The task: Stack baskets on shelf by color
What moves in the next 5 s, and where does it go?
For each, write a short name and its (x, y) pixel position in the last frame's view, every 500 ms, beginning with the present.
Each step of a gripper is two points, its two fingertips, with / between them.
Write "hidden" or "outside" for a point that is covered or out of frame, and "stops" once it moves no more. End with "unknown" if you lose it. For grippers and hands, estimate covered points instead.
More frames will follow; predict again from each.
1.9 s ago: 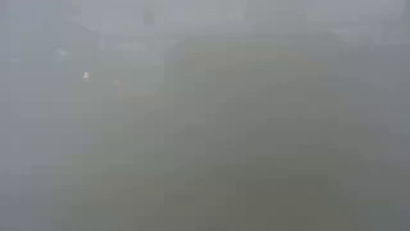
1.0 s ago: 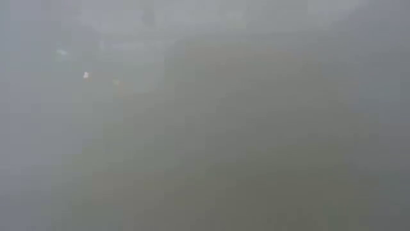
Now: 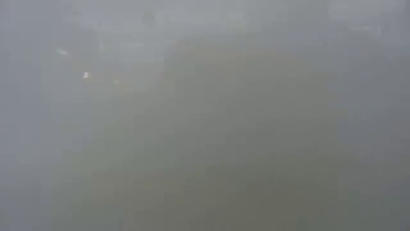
robot's left gripper: (106, 72)/(100, 69) (108, 72)/(103, 73) (110, 65)/(107, 68) (111, 55)/(110, 53) (112, 59)/(114, 56) (110, 70)/(115, 67) (117, 80)/(119, 75) (127, 83)/(128, 80) (140, 80)/(142, 79) (149, 64)/(151, 63) (147, 69)/(149, 68)
robot's right gripper: (313, 76)/(311, 77) (313, 65)/(311, 68) (313, 60)/(311, 63) (304, 83)/(305, 84) (295, 78)/(296, 83) (287, 91)/(289, 95) (290, 104)/(292, 107) (274, 108)/(276, 110) (286, 110)/(289, 113) (299, 125)/(304, 129) (311, 143)/(315, 145)

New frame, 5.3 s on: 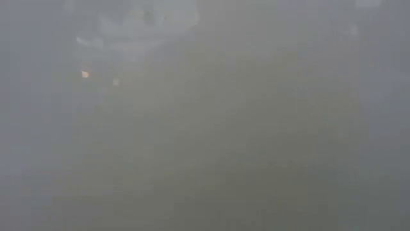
robot's left gripper: (144, 71)/(147, 71) (151, 50)/(154, 50) (153, 52)/(156, 51) (156, 47)/(158, 45) (155, 53)/(157, 51) (157, 45)/(160, 42) (164, 45)/(166, 42) (164, 43)/(166, 39) (164, 43)/(166, 39) (161, 36)/(162, 31) (158, 35)/(159, 31)
robot's right gripper: (298, 129)/(299, 130) (284, 76)/(284, 76) (260, 8)/(260, 8) (251, 43)/(251, 43) (236, 75)/(236, 75) (238, 68)/(238, 68) (231, 84)/(231, 84) (232, 81)/(232, 81) (234, 59)/(235, 61) (249, 50)/(248, 56) (245, 104)/(228, 100)

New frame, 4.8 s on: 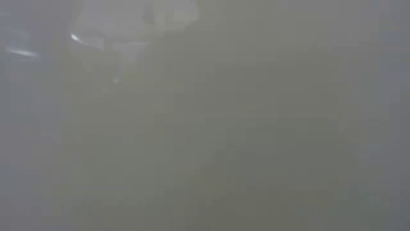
robot's left gripper: (158, 34)/(159, 29) (157, 41)/(158, 38) (156, 49)/(157, 46) (156, 50)/(157, 46) (155, 50)/(157, 46) (155, 49)/(157, 45) (154, 51)/(156, 48) stops
robot's right gripper: (236, 84)/(227, 85) (242, 131)/(223, 122) (238, 132)/(234, 130) (228, 86)/(227, 86) (222, 27)/(222, 27) (240, 56)/(240, 56) (245, 68)/(245, 68) (244, 82)/(244, 82) (242, 79)/(241, 80) (240, 77)/(239, 77) (236, 75)/(235, 75)

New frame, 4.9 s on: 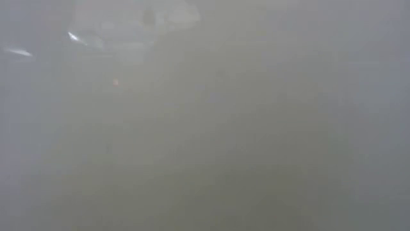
robot's left gripper: (154, 52)/(156, 48) (153, 57)/(155, 53) (127, 53)/(130, 50) (115, 47)/(120, 45) (114, 48)/(119, 47) (113, 49)/(118, 48) (113, 51)/(118, 50) (113, 51)/(118, 49) (114, 50)/(119, 48) (114, 48)/(119, 45) (121, 45)/(124, 43)
robot's right gripper: (234, 73)/(234, 74) (237, 76)/(237, 77) (211, 57)/(210, 59) (110, 70)/(112, 69) (81, 120)/(81, 111) (82, 126)/(80, 116) (97, 105)/(95, 96) (99, 116)/(97, 111) (100, 142)/(98, 137) (101, 61)/(101, 61) (179, 5)/(179, 5)

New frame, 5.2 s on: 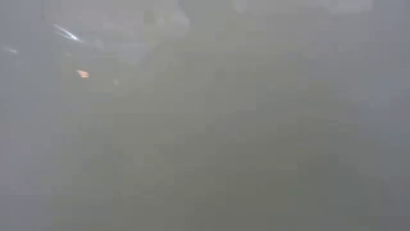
robot's left gripper: (126, 45)/(129, 43) (145, 53)/(149, 51) (147, 58)/(151, 56) (147, 59)/(151, 58) (146, 61)/(150, 59) (146, 61)/(150, 59) (146, 61)/(150, 59) (145, 63)/(149, 62) (146, 62)/(149, 60) (147, 56)/(151, 54) (146, 62)/(149, 60)
robot's right gripper: outside (203, 7)/(203, 7) (216, 55)/(216, 55) (224, 64)/(224, 64) (227, 72)/(227, 72) (234, 56)/(234, 57) (239, 52)/(239, 54) (242, 66)/(242, 66) (242, 51)/(242, 52) (239, 58)/(236, 58) (254, 118)/(246, 114)

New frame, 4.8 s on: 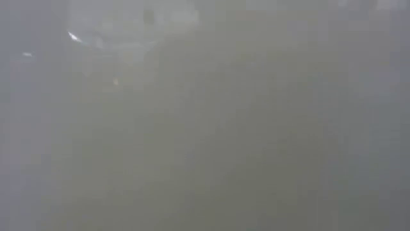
robot's left gripper: (147, 57)/(151, 55) (145, 63)/(149, 61) stops
robot's right gripper: (250, 105)/(243, 102) (250, 130)/(243, 126) (249, 107)/(249, 107) outside (288, 45)/(288, 45) (285, 72)/(285, 72) (288, 57)/(288, 57) (288, 72)/(288, 72) (285, 80)/(285, 80) (287, 74)/(287, 74) (280, 72)/(280, 72)

